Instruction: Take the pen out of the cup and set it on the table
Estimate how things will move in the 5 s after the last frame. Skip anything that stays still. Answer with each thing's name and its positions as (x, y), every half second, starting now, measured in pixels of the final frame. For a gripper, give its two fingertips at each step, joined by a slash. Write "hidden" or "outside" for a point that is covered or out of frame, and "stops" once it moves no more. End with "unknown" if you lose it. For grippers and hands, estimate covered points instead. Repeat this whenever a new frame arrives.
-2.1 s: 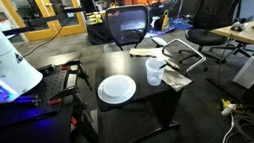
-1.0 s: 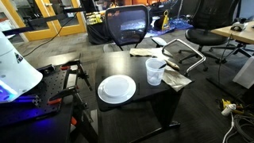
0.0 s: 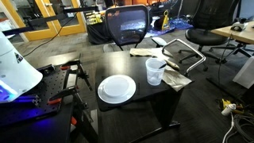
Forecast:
gripper: (113, 6)/outside (116, 16)/(122, 8) (117, 17)/(123, 8) (123, 31)/(127, 23) (127, 47)/(132, 39) (138, 56)/(142, 47) (145, 59)/(148, 49) (147, 63)/(151, 53) (151, 61)/(153, 55) (153, 64)/(154, 59) (156, 66)/(157, 61)

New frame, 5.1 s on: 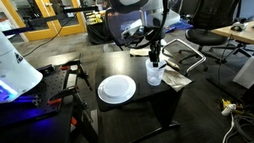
pen with black cap: (159, 70) (159, 70) (160, 70) (165, 66) (169, 51) (161, 32) (140, 22) (125, 27) (116, 39) (116, 49) (119, 57)
gripper: (156, 67)/(157, 62) (159, 69)/(160, 64) (160, 68)/(161, 66) (166, 65)/(166, 63) (171, 47)/(171, 45) (161, 19)/(161, 17) (141, 11)/(140, 9) (126, 20)/(125, 18) (116, 35)/(116, 33) (116, 44)/(115, 43) (120, 51)/(120, 50)

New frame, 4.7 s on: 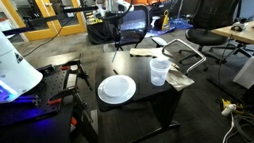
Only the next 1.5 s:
pen with black cap: (116, 52) (120, 59) (123, 65) (123, 67)
gripper: (117, 47)/(117, 46) (121, 52)/(121, 51) (125, 54)/(125, 51) (126, 53)/(126, 48)

